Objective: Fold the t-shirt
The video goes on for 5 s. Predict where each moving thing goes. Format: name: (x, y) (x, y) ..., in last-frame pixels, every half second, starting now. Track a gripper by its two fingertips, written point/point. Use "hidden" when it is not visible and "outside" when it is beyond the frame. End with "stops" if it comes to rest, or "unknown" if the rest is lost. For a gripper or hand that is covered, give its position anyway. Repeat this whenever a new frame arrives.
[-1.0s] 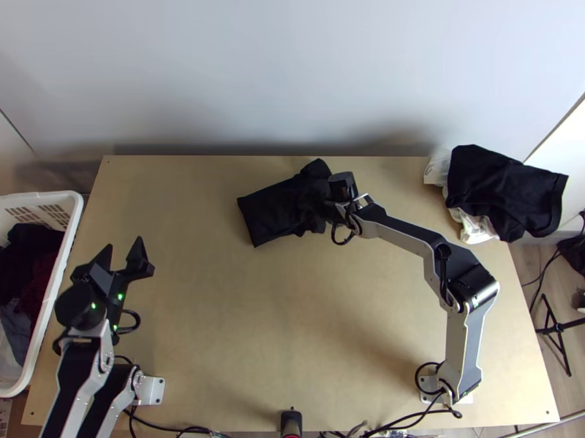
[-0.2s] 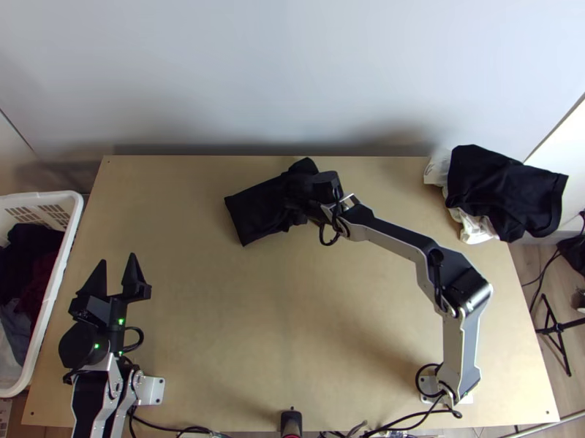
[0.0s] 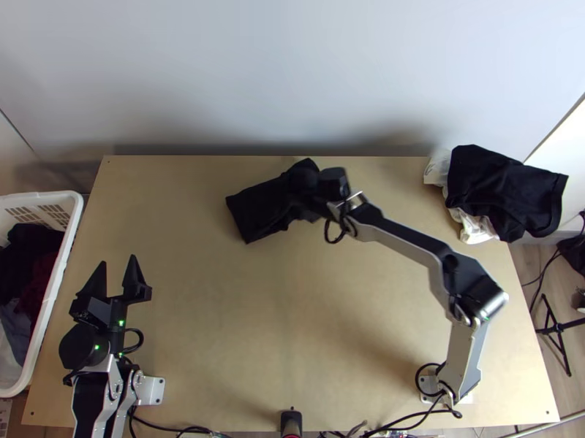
folded black t-shirt: (276, 202) (336, 172) (411, 126) (491, 118) (537, 115) (531, 120) (525, 124) (509, 154) (499, 178) (502, 182) (504, 185)
robot's left gripper: (107, 261)/(137, 255) (114, 269)/(144, 262) (118, 273)/(149, 267) stops
robot's right gripper: (295, 191)/(297, 191) (336, 151)/(338, 152) (418, 102)/(420, 103) (514, 76)/(517, 78) (557, 111)/(559, 112) (530, 125)/(533, 126) (538, 92)/(541, 94) (513, 149)/(516, 150) (502, 185)/(505, 186) (504, 184)/(534, 196) (478, 204)/(512, 213)

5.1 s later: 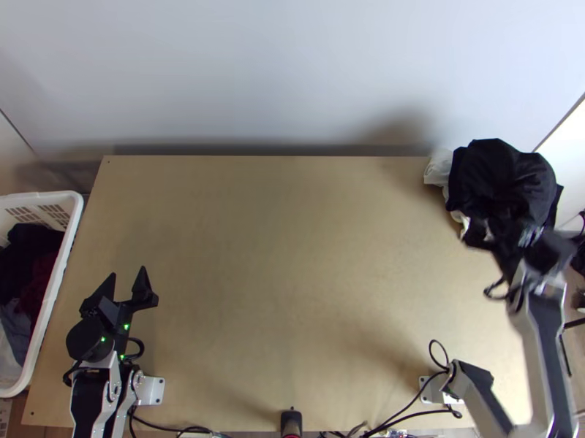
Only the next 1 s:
robot's right gripper: (470, 213)/(506, 221) (448, 256)/(489, 253) (440, 256)/(474, 255)

